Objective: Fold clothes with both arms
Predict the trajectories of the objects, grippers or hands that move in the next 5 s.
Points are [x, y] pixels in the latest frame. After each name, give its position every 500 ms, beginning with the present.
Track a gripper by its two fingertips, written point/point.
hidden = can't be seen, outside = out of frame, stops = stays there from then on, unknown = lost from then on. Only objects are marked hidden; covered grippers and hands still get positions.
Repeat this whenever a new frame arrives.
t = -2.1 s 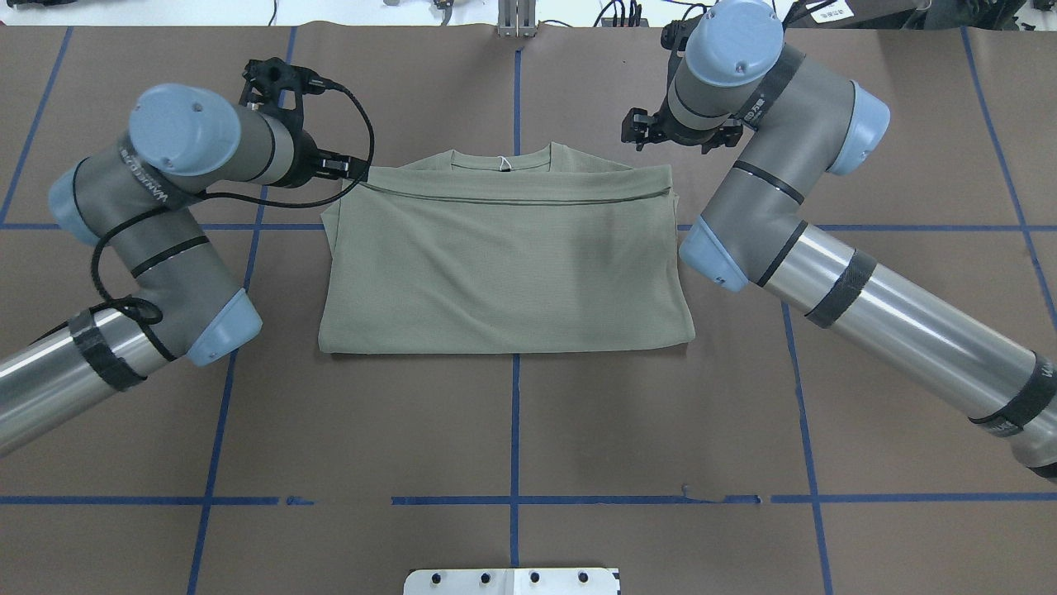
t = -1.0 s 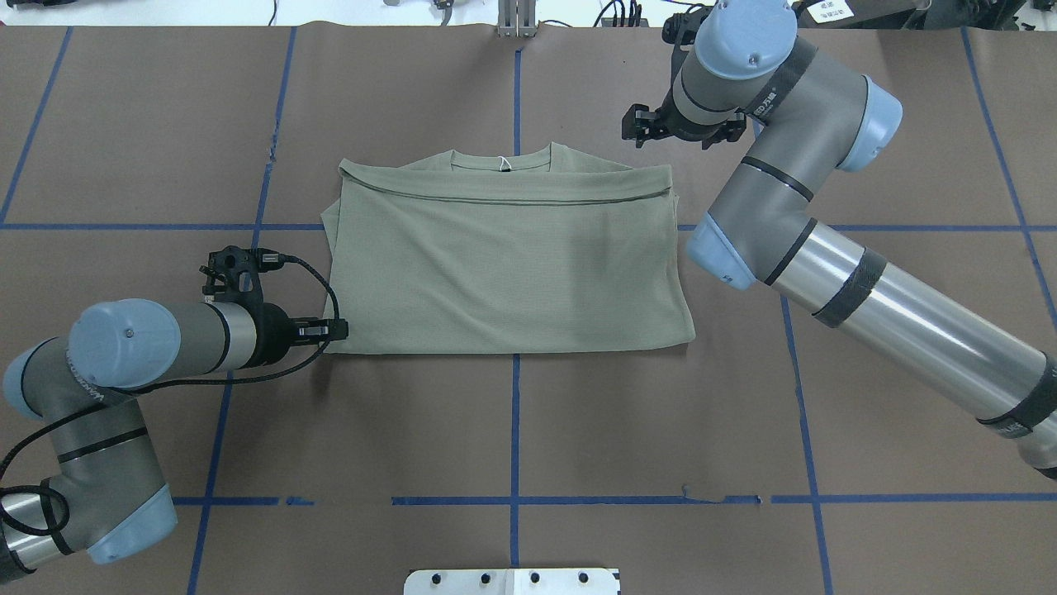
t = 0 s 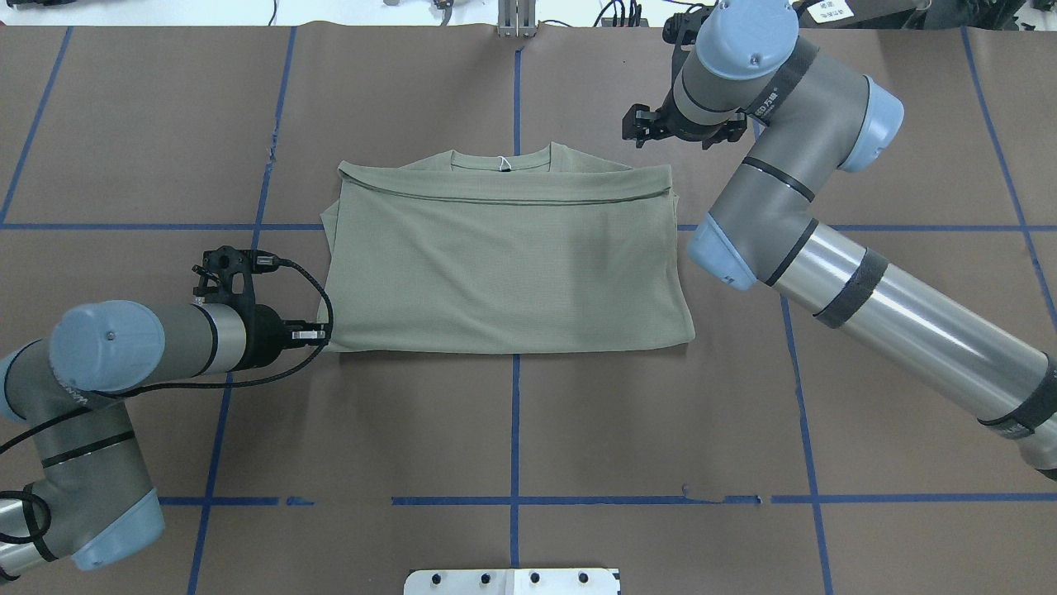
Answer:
olive green T-shirt: [507, 256] [462, 239] [420, 210] [398, 188] [398, 188] [398, 188] [398, 188] [398, 188] [398, 188] [402, 193] [411, 203]
robot's left gripper: [326, 326]/[327, 326] [262, 227]/[263, 227] [259, 96]/[260, 96] [255, 54]/[265, 57] [253, 68]/[303, 87] [251, 76]/[304, 96] stops
robot's right gripper: [640, 142]/[700, 144] [639, 142]/[699, 144] [636, 141]/[696, 143] [615, 146]/[675, 151] [540, 140]/[592, 155] [496, 165]/[531, 175] [495, 178]/[529, 186] [499, 185]/[531, 190] [500, 190]/[530, 194] [504, 192]/[527, 195] [514, 192]/[515, 192]

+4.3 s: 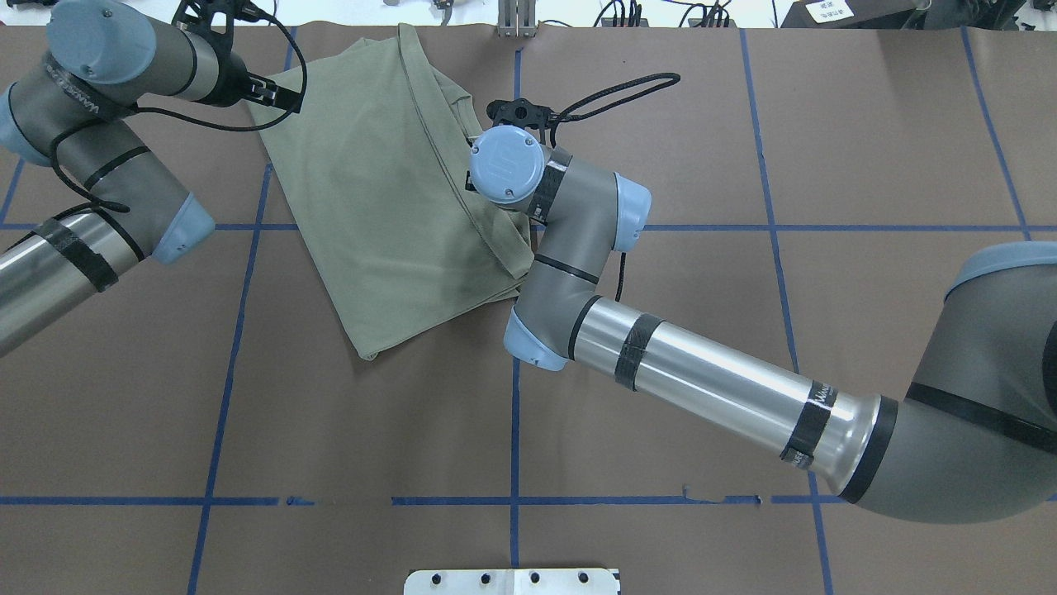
olive green T-shirt: [398, 188] [407, 199] [416, 209] [450, 236] [493, 270] [505, 283] stops
robot's right gripper: [502, 192]/[528, 195] [513, 193]/[518, 194] [522, 199]/[523, 199] [567, 267]/[567, 267] [617, 345]/[618, 345] [579, 352]/[629, 350] [550, 367]/[594, 360] [548, 389]/[585, 377] [557, 407]/[591, 394] [563, 411]/[591, 400] [588, 407]/[589, 407]

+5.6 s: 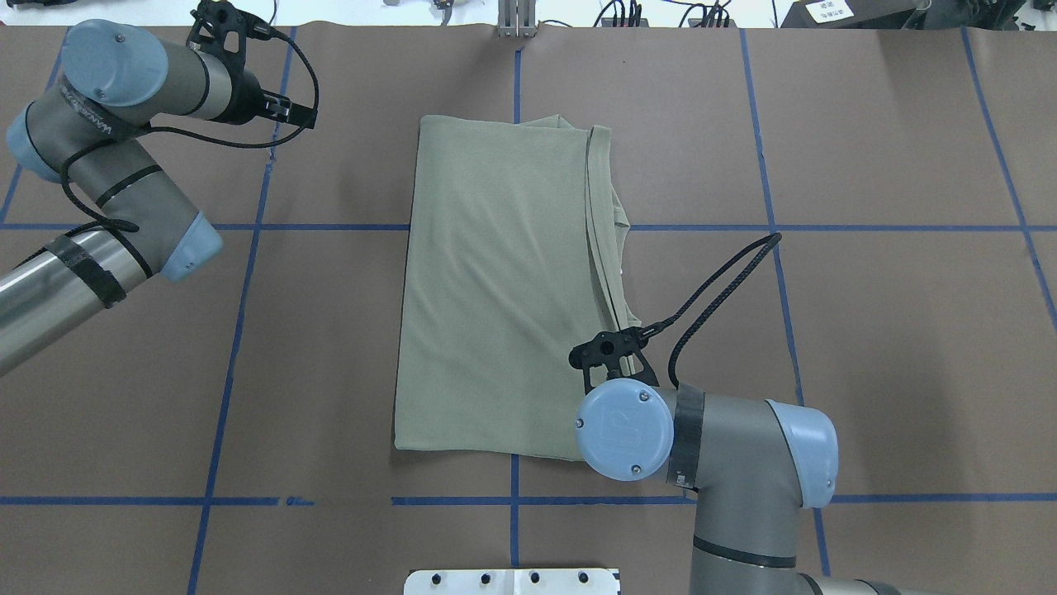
robot's left gripper: [262, 100]/[314, 119] [263, 102]/[315, 120] [272, 109]/[323, 127] [275, 115]/[327, 133] [276, 115]/[327, 133] [276, 115]/[327, 133] [296, 123]/[347, 138] [350, 193]/[403, 196] [378, 347]/[433, 338] [400, 433]/[440, 412] [397, 441]/[436, 420]
robot's right gripper: [640, 423]/[642, 423] [615, 413]/[658, 404] [592, 325]/[655, 315] [593, 294]/[652, 282] [609, 294]/[666, 280] [653, 273]/[710, 256] [648, 250]/[706, 237] [624, 246]/[684, 250] [615, 317]/[672, 341] [604, 355]/[655, 388] [602, 359]/[654, 392]

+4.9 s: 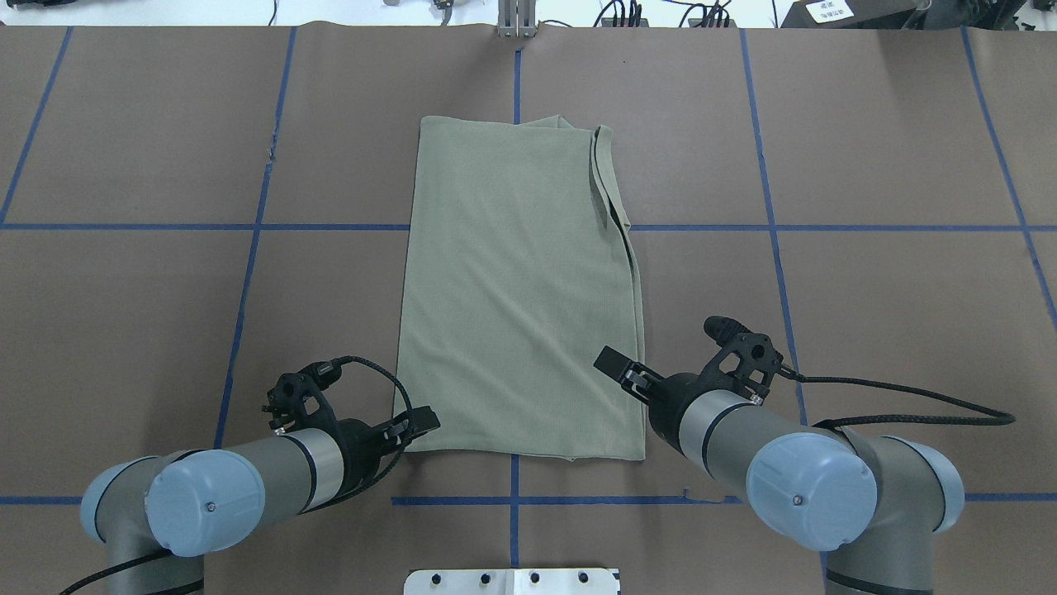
robot's left gripper: [398, 441]/[437, 419] [395, 442]/[434, 421] [395, 443]/[435, 422] [397, 445]/[436, 426] [401, 445]/[436, 427] [419, 432]/[420, 431] [422, 431]/[424, 430] stops
robot's right gripper: [603, 358]/[654, 391] [601, 362]/[653, 395] [600, 365]/[651, 397] [599, 369]/[650, 401] [595, 373]/[647, 404] [591, 379]/[643, 410] [569, 400]/[615, 435] [572, 412]/[617, 446] [575, 412]/[618, 444] [569, 415]/[599, 437] [581, 418]/[583, 420]

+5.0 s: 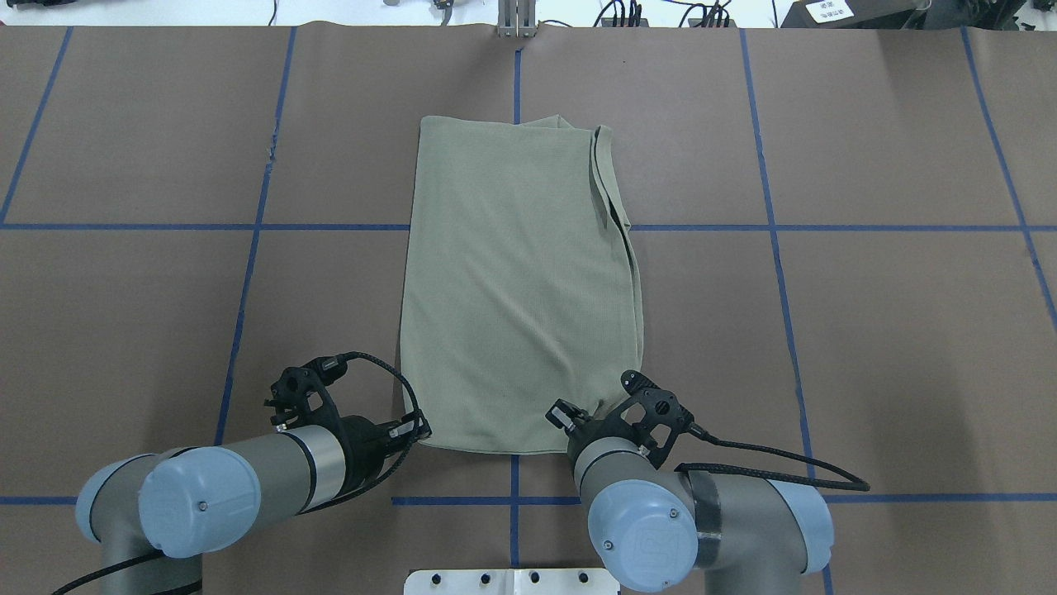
olive green T-shirt: [517, 289] [518, 316] [520, 343] [518, 343] [517, 334] stops
robot's left gripper: [426, 428]/[428, 427] [405, 451]/[407, 451] [394, 446]/[396, 445] [414, 317]/[416, 317] [412, 265]/[414, 264] [419, 254]/[420, 254] [389, 235]/[431, 235] [371, 227]/[430, 231] stops
robot's right gripper: [580, 418]/[583, 420] [602, 440]/[606, 443] [609, 423]/[613, 426] [582, 327]/[585, 329] [576, 290]/[579, 292] [573, 273]/[578, 276] [557, 237]/[603, 258] [518, 299]/[577, 318] [519, 312]/[578, 323] [558, 236]/[615, 244] [579, 189]/[636, 197]

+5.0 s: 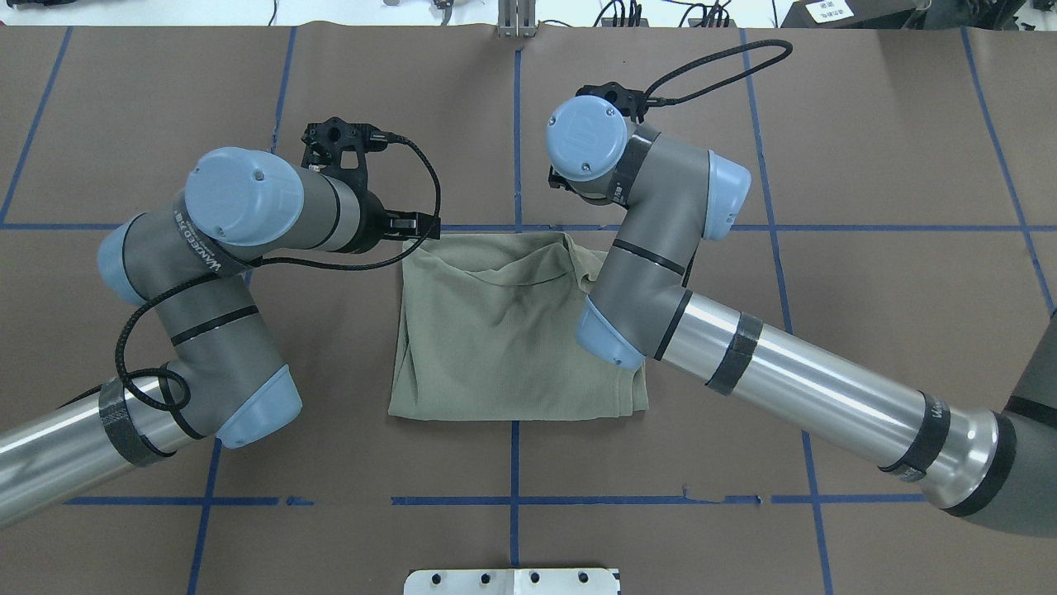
robot's right gripper: [578, 188]/[635, 197] [544, 220]/[603, 230] [570, 273]/[628, 268] [618, 247]/[674, 229] [615, 206]/[674, 194] [550, 221]/[608, 228] [543, 250]/[593, 258] [555, 255]/[588, 260] [571, 253]/[572, 253] [597, 234]/[598, 234] [597, 231]/[604, 232]

